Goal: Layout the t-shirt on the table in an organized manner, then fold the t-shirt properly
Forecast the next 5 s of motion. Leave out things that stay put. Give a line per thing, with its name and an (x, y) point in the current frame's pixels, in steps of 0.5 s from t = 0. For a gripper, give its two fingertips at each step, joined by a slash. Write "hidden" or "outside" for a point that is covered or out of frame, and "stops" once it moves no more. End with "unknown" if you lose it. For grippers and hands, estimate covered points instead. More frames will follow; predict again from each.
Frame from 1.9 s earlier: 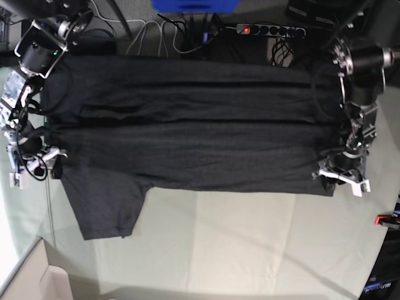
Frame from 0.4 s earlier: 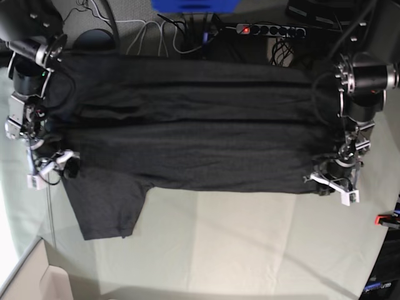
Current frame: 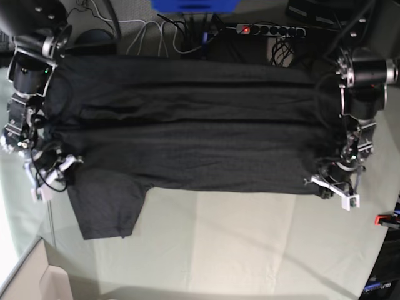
black t-shirt: (186, 132) (190, 139) (191, 141) (192, 140) (190, 124) (190, 114) (191, 113) stops
robot's left gripper: (325, 194)/(324, 195) (342, 215)/(340, 216) (346, 232)/(345, 232) (352, 223)/(351, 224) (360, 185)/(359, 185) (362, 146)/(361, 147) (359, 136)/(358, 136) (356, 127)/(352, 129) (357, 121)/(347, 124) (353, 120)/(343, 124) (353, 120)/(342, 125)
robot's right gripper: (71, 181)/(71, 181) (60, 192)/(59, 192) (50, 213)/(49, 213) (48, 193)/(47, 193) (53, 155)/(52, 155) (59, 122)/(58, 122) (56, 113)/(55, 113) (63, 101)/(62, 101) (50, 109)/(33, 110) (57, 175)/(40, 174) (82, 163)/(67, 162)

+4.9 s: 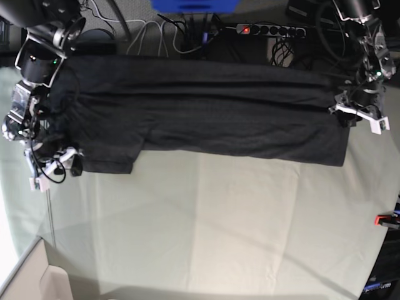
black t-shirt: (192, 110) (192, 110) (192, 109) (194, 107) (194, 107) (194, 107) (194, 107) (194, 107) (194, 107) (183, 107) (165, 107)
robot's left gripper: (353, 120)/(342, 124) (353, 120)/(342, 125) (353, 121)/(342, 125) (353, 122)/(343, 126) (354, 122)/(344, 126) (356, 120)/(342, 126) (352, 119)/(322, 125) (348, 123)/(325, 130) (336, 123)/(333, 124) (323, 134)/(321, 135) (216, 129)/(213, 128)
robot's right gripper: (79, 170)/(63, 169) (80, 160)/(69, 159) (64, 171)/(63, 171) (46, 135)/(45, 135) (55, 117)/(54, 117) (60, 111)/(48, 111) (61, 108)/(49, 107) stops

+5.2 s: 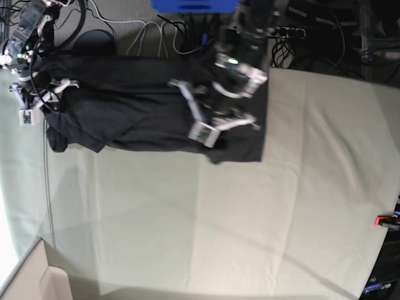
black t-shirt: (158, 106) (152, 106) (148, 106) stops
robot's left gripper: (198, 128)/(196, 126) (159, 125)/(156, 123) (152, 125)/(150, 123) (150, 120)/(146, 117) (148, 127)/(138, 118) (185, 125)/(165, 112) (194, 114)/(165, 97) (176, 107)/(175, 107) (142, 92)/(141, 91) (142, 92)/(131, 77) (213, 128)/(191, 112)
robot's right gripper: (62, 108)/(50, 108) (62, 109)/(50, 109) (62, 109)/(50, 109) (66, 109)/(54, 109) (66, 109)/(54, 109) (67, 108)/(55, 108) (67, 108)/(55, 108) (67, 109)/(55, 109) (67, 108)/(55, 109) (67, 109)/(55, 109) (52, 110)/(32, 107)

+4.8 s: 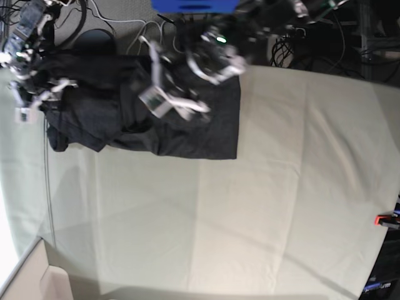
black t-shirt: (145, 106) (145, 106) (145, 106) (146, 106) (148, 106) (153, 107) (173, 109) (184, 110) (187, 110) stops
robot's left gripper: (156, 108)/(138, 87) (279, 128)/(256, 119) (287, 131)/(263, 123) (289, 137)/(265, 129) (290, 142)/(265, 134) (305, 144)/(281, 138) (338, 144)/(314, 141) (363, 132)/(341, 130) (368, 129)/(346, 129) (369, 130)/(346, 130) (365, 128)/(343, 128)
robot's right gripper: (61, 107)/(47, 106) (52, 111)/(34, 106) (61, 108)/(44, 101) (65, 107)/(57, 103) (71, 104)/(69, 104) (72, 126)/(70, 126) (143, 131)/(141, 132) (197, 147)/(195, 148) (218, 129)/(216, 130) (241, 105)/(223, 124) (197, 112)/(177, 126)

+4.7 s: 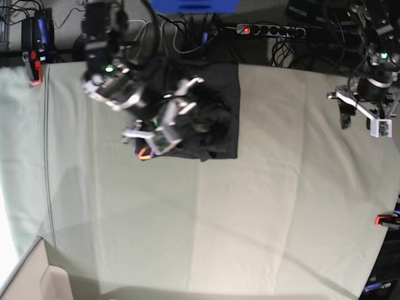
black t-shirt: (188, 109) (188, 109) (188, 108) (189, 106) (189, 106) (189, 106) (189, 106) (192, 107) (194, 108) stops
robot's left gripper: (366, 126)/(344, 126) (365, 128)/(344, 128) (366, 128)/(345, 128) (367, 128)/(345, 128) (366, 128)/(344, 128) (261, 153)/(236, 145) (235, 142)/(213, 136) (227, 143)/(225, 142) (244, 151)/(242, 151) (267, 142)/(230, 135) (312, 137)/(275, 135)
robot's right gripper: (203, 127)/(182, 143) (198, 104)/(179, 117) (211, 94)/(210, 94) (232, 61)/(232, 62) (234, 56)/(223, 72) (185, 82)/(168, 97) (167, 80)/(149, 93) (166, 75)/(149, 87) (168, 74)/(151, 87) (152, 89)/(133, 101) (162, 116)/(157, 118)

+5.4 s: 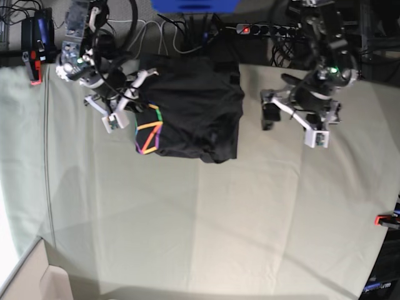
black t-shirt: (189, 107) (189, 107) (189, 107) (188, 106) (188, 106) (196, 133) (159, 137) (152, 139) (151, 141) stops
robot's left gripper: (304, 128)/(267, 127) (268, 123)/(230, 114) (245, 123)/(210, 118) (229, 118)/(198, 112) (211, 112)/(206, 111) (212, 149)/(208, 146) (166, 159)/(164, 154) (145, 159)/(146, 154) (140, 183)/(141, 156) (197, 245)/(180, 221) (355, 144)/(330, 141)
robot's right gripper: (143, 104)/(139, 105) (129, 120)/(124, 122) (128, 113)/(123, 115) (128, 115)/(123, 117) (124, 116)/(120, 118) (89, 117)/(84, 118) (76, 116)/(72, 117) (80, 117)/(75, 118) (80, 124)/(75, 125) (76, 119)/(72, 120) (109, 133)/(105, 134)

